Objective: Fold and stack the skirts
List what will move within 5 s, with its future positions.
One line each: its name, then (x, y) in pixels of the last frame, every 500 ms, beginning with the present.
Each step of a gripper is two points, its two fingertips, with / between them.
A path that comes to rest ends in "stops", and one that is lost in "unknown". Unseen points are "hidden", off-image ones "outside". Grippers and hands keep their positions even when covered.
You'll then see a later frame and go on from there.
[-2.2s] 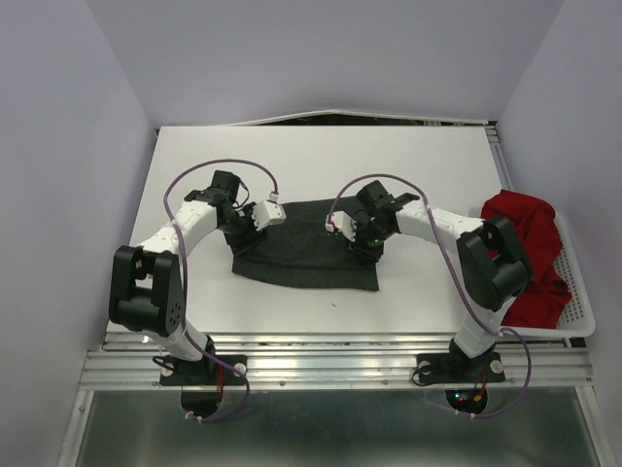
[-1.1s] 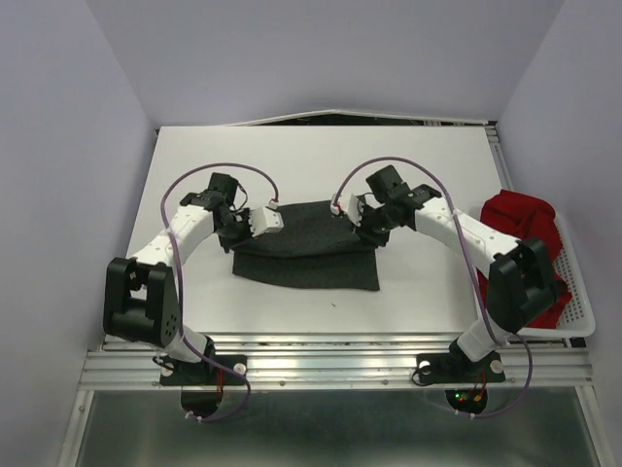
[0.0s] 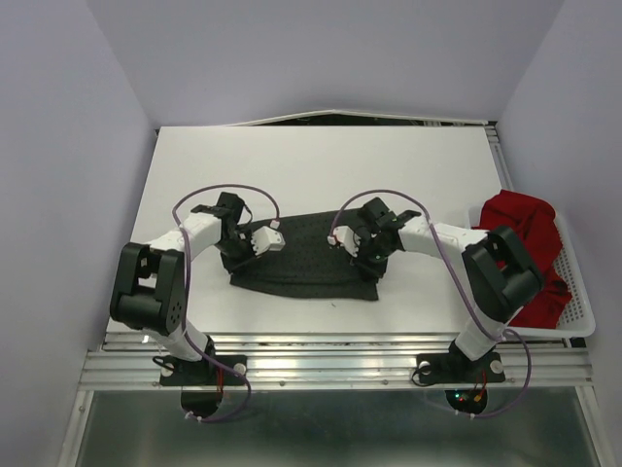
dark grey dotted skirt: (306, 257) (306, 235) (303, 246) (303, 250) (299, 235) (299, 230) (301, 236) (297, 236) (296, 237) (296, 243) (297, 254)
robot's left gripper: (243, 273)/(243, 273) (244, 237)/(244, 237) (239, 272)/(239, 272) (236, 245)/(241, 259) (239, 255)/(242, 261) (296, 272)/(297, 286) (286, 255)/(288, 278) (273, 279)/(271, 302) (278, 285)/(277, 290) (274, 291)/(273, 296) (271, 298)/(269, 303)
robot's right gripper: (365, 276)/(365, 276) (364, 236)/(364, 236) (365, 282)/(365, 282) (357, 283)/(362, 269) (356, 283)/(356, 283) (367, 200)/(372, 193) (329, 210)/(340, 199) (315, 261)/(324, 257) (316, 266)/(324, 261) (306, 222)/(319, 212) (305, 211)/(316, 203)

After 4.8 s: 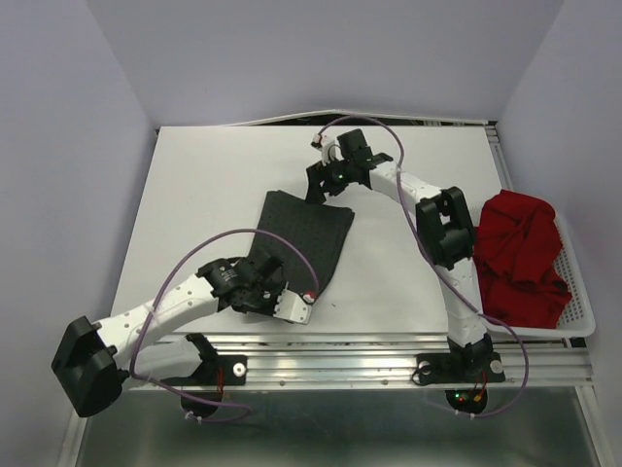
dark grey dotted skirt: (297, 251) (297, 259) (294, 277) (294, 274) (294, 272) (294, 272) (293, 270) (290, 263) (290, 263) (243, 247) (181, 248)
robot's left gripper: (270, 300)/(268, 305) (276, 285)/(275, 291) (284, 265)/(283, 270) (291, 249)/(290, 253) (291, 204)/(292, 221) (268, 219)/(277, 230) (281, 238)/(288, 241) (250, 187)/(272, 197) (276, 241)/(298, 254) (223, 238)/(246, 243) (155, 239)/(181, 249)
robot's right gripper: (306, 202)/(320, 192) (308, 223)/(310, 221) (301, 251)/(302, 250) (299, 255)/(301, 253) (305, 225)/(315, 218) (322, 199)/(329, 195) (314, 259)/(317, 258) (311, 229)/(328, 222) (369, 184)/(392, 182) (372, 190)/(396, 188) (372, 192)/(396, 189)

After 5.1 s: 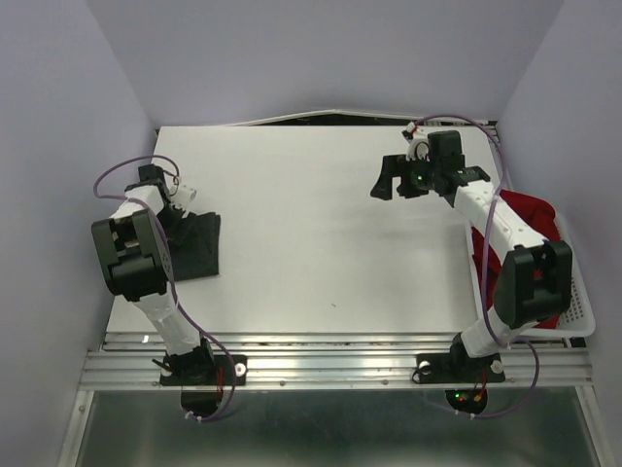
dark grey dotted skirt: (173, 248) (169, 244) (175, 234) (179, 229) stops
red pleated skirt: (520, 261) (520, 261) (520, 261) (520, 261) (520, 261) (520, 261) (519, 261) (535, 204) (549, 132) (458, 155) (351, 199)
robot's left gripper: (152, 238)/(177, 249) (152, 230)/(173, 245) (163, 215)/(183, 231) (143, 144)/(171, 163) (206, 131)/(237, 152) (263, 187)/(286, 206) (261, 186)/(285, 204) (260, 186)/(285, 204) (260, 181)/(286, 198) (245, 163)/(271, 175) (237, 166)/(263, 178)
robot's right gripper: (371, 193)/(395, 189) (370, 196)/(394, 193) (370, 196)/(394, 193) (374, 190)/(398, 185) (438, 170)/(469, 167) (521, 237)/(556, 244) (504, 259)/(532, 266) (562, 203)/(562, 203) (595, 80)/(595, 80) (427, 82)/(427, 82) (345, 193)/(345, 193)

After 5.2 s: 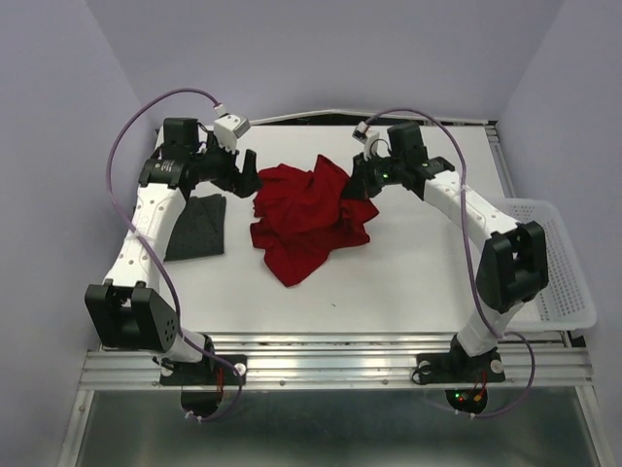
red pleated skirt: (309, 216) (296, 219) (293, 221) (293, 221) (293, 221) (292, 219) (306, 210) (313, 208) (301, 217) (295, 222) (293, 220)
robot's left gripper: (241, 171)/(264, 185) (246, 186)/(263, 214) (291, 227)/(290, 260) (302, 266)/(290, 294) (300, 258)/(291, 289) (297, 264)/(288, 295) (307, 253)/(300, 283) (291, 157)/(301, 191) (303, 164)/(299, 196) (324, 184)/(319, 202) (321, 189)/(321, 190)
robot's right gripper: (340, 194)/(340, 194) (281, 234)/(292, 224) (365, 179)/(379, 175) (356, 209)/(368, 208) (340, 201)/(353, 205) (337, 198)/(337, 198) (358, 159)/(358, 159) (342, 171)/(342, 171) (311, 187)/(311, 187) stops

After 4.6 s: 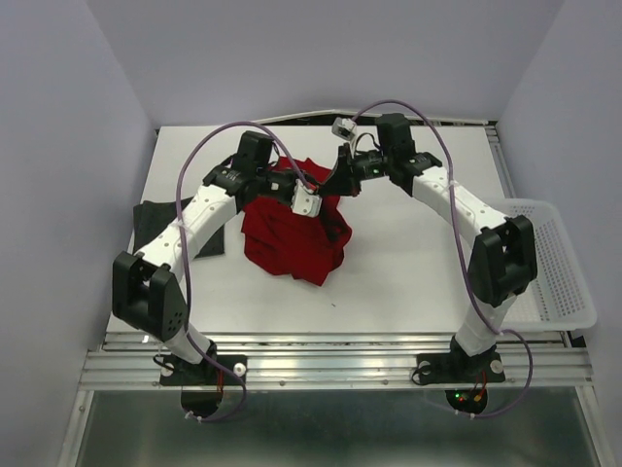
red pleated skirt: (295, 222) (292, 219) (293, 203) (296, 183) (295, 181) (293, 179) (319, 162) (315, 167) (334, 238) (336, 242) (337, 245)
robot's left gripper: (323, 187)/(321, 196) (320, 182)/(320, 182) (304, 123)/(304, 123) (299, 128)/(299, 128) (289, 133)/(289, 133) (288, 128)/(288, 128) (270, 104)/(270, 104) (266, 118)/(266, 118) (268, 159)/(287, 163) (249, 138)/(274, 146) (277, 171)/(296, 174)
robot's right gripper: (315, 193)/(315, 193) (315, 189)/(316, 179) (367, 184)/(375, 179) (346, 204)/(358, 206) (342, 190)/(351, 187) (341, 188)/(341, 188) (382, 111)/(382, 111) (414, 112)/(414, 112) (381, 152)/(394, 143) (384, 161)/(405, 155) (382, 171)/(400, 171)

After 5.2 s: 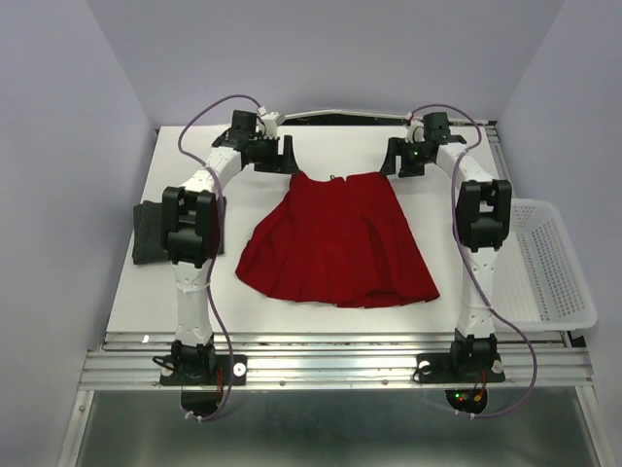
red pleated skirt: (337, 245) (334, 249) (331, 253) (316, 275) (315, 279) (315, 279) (316, 278) (316, 277) (317, 275) (317, 274) (320, 268)
robot's left gripper: (281, 170)/(300, 171) (289, 176)/(306, 176) (297, 177)/(297, 177) (265, 246)/(265, 259) (259, 250)/(259, 268) (259, 239)/(262, 257) (255, 234)/(259, 251) (250, 241)/(249, 260) (280, 256)/(271, 285) (280, 268)/(277, 279) (273, 221)/(273, 221)
robot's right gripper: (380, 174)/(398, 175) (377, 178)/(385, 180) (382, 188)/(382, 188) (404, 239)/(409, 228) (392, 214)/(401, 202) (353, 257)/(354, 228) (345, 257)/(344, 251) (350, 232)/(350, 232) (354, 225)/(354, 225) (359, 222)/(359, 222) (368, 226)/(372, 218)

